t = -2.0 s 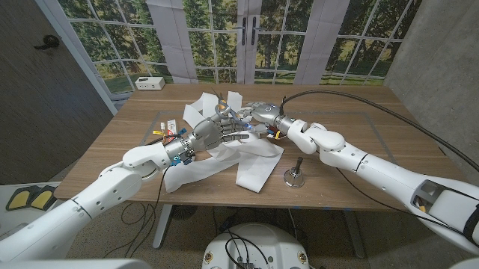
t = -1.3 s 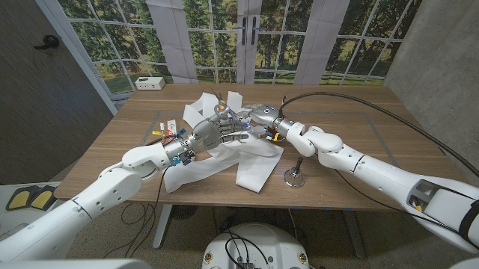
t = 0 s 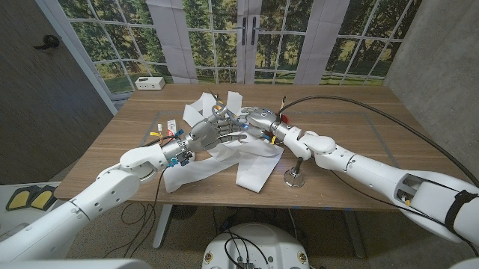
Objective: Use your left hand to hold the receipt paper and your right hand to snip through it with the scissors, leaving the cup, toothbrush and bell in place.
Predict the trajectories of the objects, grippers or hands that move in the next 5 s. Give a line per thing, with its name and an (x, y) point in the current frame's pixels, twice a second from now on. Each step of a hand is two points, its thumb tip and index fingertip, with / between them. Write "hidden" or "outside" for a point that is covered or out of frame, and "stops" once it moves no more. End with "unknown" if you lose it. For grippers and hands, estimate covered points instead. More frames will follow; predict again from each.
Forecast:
grey and orange scissors: (225, 111) (225, 112) (224, 112) (226, 113) (229, 114) (232, 116) stops
left robot hand: (224, 109)/(244, 125) (223, 109)/(243, 125) (223, 109)/(242, 125) (224, 110)/(244, 126) (227, 112)/(247, 127) (230, 114)/(250, 129) (232, 115)/(252, 130) stops
right robot hand: (242, 126)/(236, 117) (242, 125)/(235, 116) (242, 124)/(235, 115) (242, 119)/(235, 111) (242, 112)/(234, 103) (242, 104)/(233, 96) (241, 101)/(232, 93) (241, 100)/(233, 92) (243, 98)/(233, 91) stops

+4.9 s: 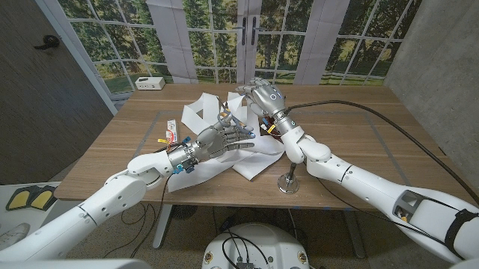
left robot hand: (230, 116)/(251, 132) (232, 118)/(253, 134) (234, 119)/(255, 135) (235, 120)/(256, 135) (237, 120)/(257, 136) (239, 120)/(258, 137) (239, 119)/(259, 136) (239, 119)/(259, 136) (239, 118)/(258, 135) (237, 117)/(257, 134) (235, 115)/(255, 132)
right robot hand: (244, 96)/(236, 90) (245, 93)/(237, 86) (245, 91)/(237, 84) (244, 90)/(237, 83) (244, 90)/(237, 82) (244, 89)/(236, 81) (244, 88)/(236, 81) (244, 87)/(236, 80) (245, 89)/(237, 81) stops

